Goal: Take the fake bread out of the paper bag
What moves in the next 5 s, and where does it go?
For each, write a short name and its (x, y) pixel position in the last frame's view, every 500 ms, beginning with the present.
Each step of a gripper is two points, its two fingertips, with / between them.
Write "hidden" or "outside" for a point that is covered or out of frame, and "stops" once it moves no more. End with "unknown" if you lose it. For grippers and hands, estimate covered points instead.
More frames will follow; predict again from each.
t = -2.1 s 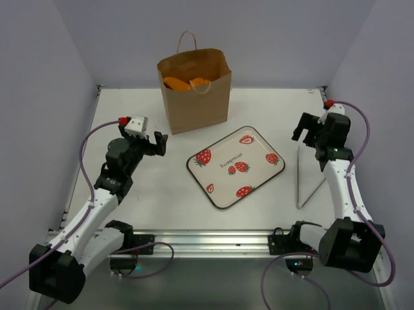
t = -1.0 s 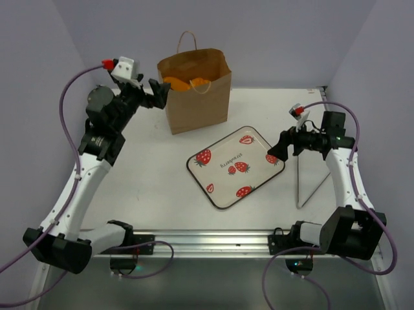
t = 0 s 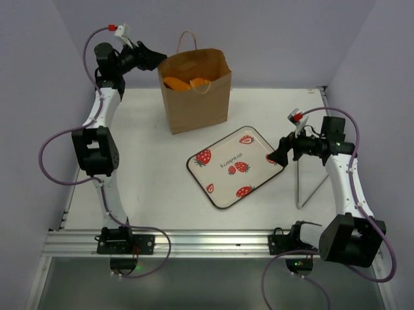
brown paper bag: (195, 91) (194, 91) (194, 91) (194, 91) (194, 91) (182, 88) (160, 89) (151, 98) (153, 110) (150, 119) (147, 128)
long baguette: (180, 94) (180, 94) (179, 94) (179, 94) (179, 94) (168, 95) (146, 95) (143, 104) (142, 116) (141, 127) (139, 138)
round ridged bread: (199, 89) (198, 89) (198, 89) (198, 89) (197, 89) (185, 88) (164, 90) (160, 99) (159, 106) (158, 118) (158, 130)
small bread roll: hidden hidden hidden hidden hidden hidden (181, 94) (171, 98) (172, 107) (171, 119) (169, 131)
robot's left gripper: (157, 53)/(166, 56) (173, 50)/(184, 55) (170, 53)/(180, 58) (178, 58)/(180, 59) (179, 58)/(179, 58) (166, 52)/(166, 52) (136, 53)/(136, 53) (132, 72)/(132, 72) (137, 99)/(137, 99) (138, 118)/(138, 118) (138, 130)/(138, 130)

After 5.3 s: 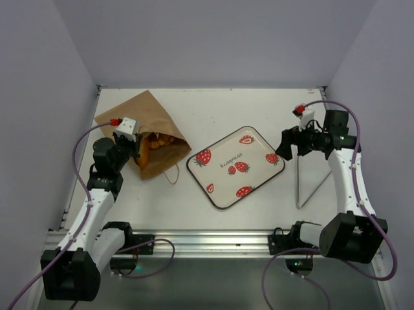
metal tongs: (307, 179) (307, 179) (307, 179) (306, 179) (303, 178) (300, 177) stops
robot's left gripper: (141, 134)/(141, 134) (144, 137)/(144, 137) (144, 137)/(144, 137) (144, 138)/(144, 138) (144, 138)/(144, 138) (145, 138)/(145, 138) (144, 138)/(144, 138) (145, 138)/(145, 138) (145, 138)/(145, 138) (146, 138)/(146, 138) (150, 140)/(150, 140)
robot's right gripper: (276, 152)/(293, 143) (298, 168)/(321, 164) (298, 186)/(320, 184) (299, 189)/(321, 191) (293, 184)/(314, 190) (291, 181)/(311, 188) (290, 180)/(309, 187) (292, 175)/(312, 183) (294, 166)/(313, 175) (294, 166)/(315, 173) (294, 173)/(314, 179)

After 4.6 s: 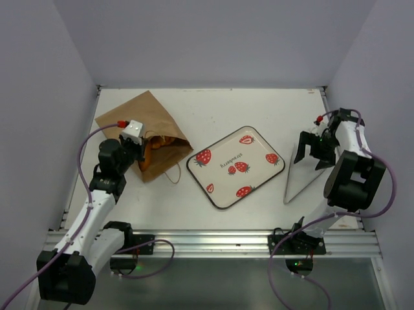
metal tongs: (299, 176) (298, 174) (296, 172) (296, 167) (296, 162) (295, 161) (295, 161) (295, 160) (298, 153) (296, 148) (299, 146)
robot's right gripper: (295, 163)/(315, 169) (294, 176)/(314, 182) (289, 176)/(307, 183) (290, 161)/(308, 168) (294, 158)/(312, 162) (289, 170)/(308, 169) (288, 173)/(309, 171) (286, 171)/(306, 170) (289, 165)/(309, 164) (288, 158)/(308, 160) (290, 157)/(307, 159)

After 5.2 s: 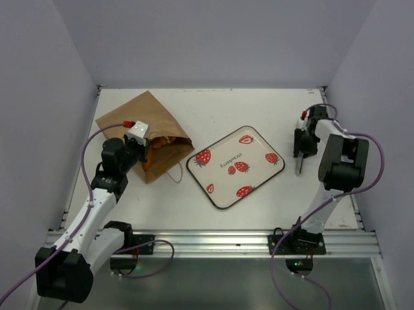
long baguette: (141, 147) (141, 147) (141, 147) (141, 147) (141, 147) (145, 147) (148, 148) stops
round ridged bread: (159, 137) (159, 137) (159, 137) (159, 137) (160, 137) (164, 138) (166, 138) stops
metal tongs: (299, 146) (301, 142) (302, 137) (295, 124) (278, 130) (236, 153) (204, 160) (185, 156) (182, 158) (182, 158) (181, 161)
robot's right gripper: (295, 157)/(303, 158) (300, 157)/(301, 157) (300, 145)/(304, 145) (294, 134)/(303, 132) (279, 138)/(286, 134) (240, 169)/(242, 161) (207, 166)/(211, 160) (188, 163)/(193, 159) (186, 164)/(191, 161) (187, 165)/(192, 162) (185, 166)/(191, 164)

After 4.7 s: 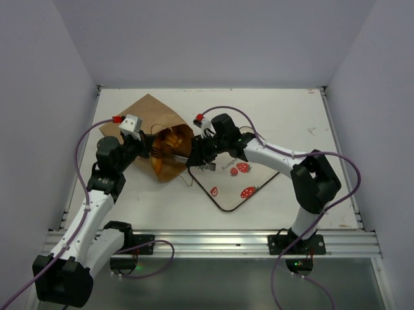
brown paper bag: (149, 137) (151, 138) (151, 138) (152, 137) (153, 136) (152, 132) (151, 130) (149, 126) (148, 124) (148, 128) (147, 130)
long baguette: (149, 149) (150, 149) (150, 149) (158, 142) (167, 146) (178, 150) (196, 151) (215, 148) (239, 144) (257, 145) (262, 147)
round ridged bread: (167, 139) (168, 139) (168, 139) (169, 136) (169, 135) (168, 133) (165, 132) (164, 129) (164, 127) (162, 131) (162, 133)
small bread roll: (177, 137) (178, 138) (178, 138) (180, 136) (179, 135) (178, 131) hidden hidden (175, 125) (173, 130) (173, 132)
metal tongs: (182, 159) (180, 163) (180, 163) (192, 149) (201, 154) (216, 157) (240, 159) (261, 159) (283, 161) (298, 163) (302, 165)
robot's left gripper: (155, 135)/(155, 135) (156, 136)/(156, 136) (156, 135)/(156, 135) (156, 136)/(156, 136) (155, 133)/(155, 133) (155, 127)/(155, 127) (153, 124)/(153, 124) (151, 119)/(151, 119) (148, 117)/(148, 117) (144, 121)/(144, 121) (143, 125)/(143, 125)
robot's right gripper: (187, 165)/(193, 162) (184, 169)/(190, 168) (184, 168)/(188, 168) (197, 154)/(200, 154) (206, 159)/(209, 159) (220, 162)/(222, 162) (246, 164)/(248, 163) (268, 161)/(270, 158) (289, 167)/(292, 164) (302, 170)/(306, 167) (306, 172)/(310, 168)

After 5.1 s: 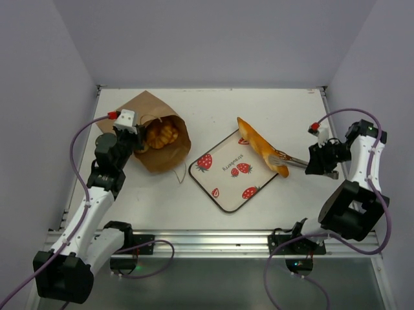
metal tongs: (302, 165) (301, 165) (301, 154) (271, 154) (209, 170) (196, 150) (197, 146) (197, 144) (194, 149) (192, 151) (192, 152)
robot's left gripper: (143, 125)/(143, 125) (144, 127)/(144, 127) (145, 127)/(145, 127) (147, 128)/(147, 128) (151, 127)/(151, 127) (150, 126)/(150, 126) (150, 127)/(150, 127) (150, 125)/(150, 125) (151, 126)/(151, 126) stops
robot's right gripper: (306, 172)/(310, 168) (305, 172)/(309, 169) (304, 162)/(310, 158) (285, 156)/(289, 152) (217, 175)/(219, 169) (199, 158)/(204, 155) (199, 152)/(204, 151) (198, 150)/(204, 150) (195, 156)/(201, 156) (193, 156)/(199, 156) (194, 160)/(197, 160)

